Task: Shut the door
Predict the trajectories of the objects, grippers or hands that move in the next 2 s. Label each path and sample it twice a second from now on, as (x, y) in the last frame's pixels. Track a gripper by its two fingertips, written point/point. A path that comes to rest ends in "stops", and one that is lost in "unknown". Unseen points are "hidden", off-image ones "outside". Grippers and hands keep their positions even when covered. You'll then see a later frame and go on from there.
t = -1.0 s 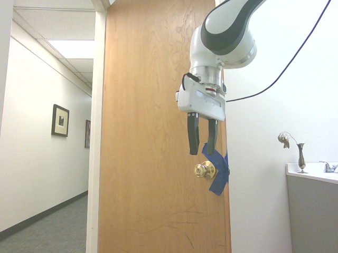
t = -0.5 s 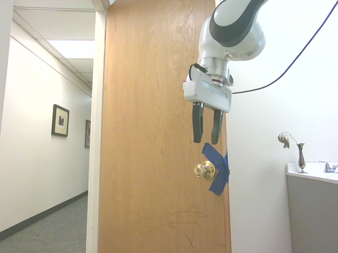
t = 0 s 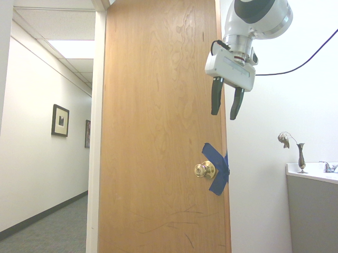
robot gripper: (214, 114)/(232, 119) (225, 113)/(244, 118) (235, 112)/(255, 117) (230, 115)/(249, 121) (220, 120)/(238, 126)

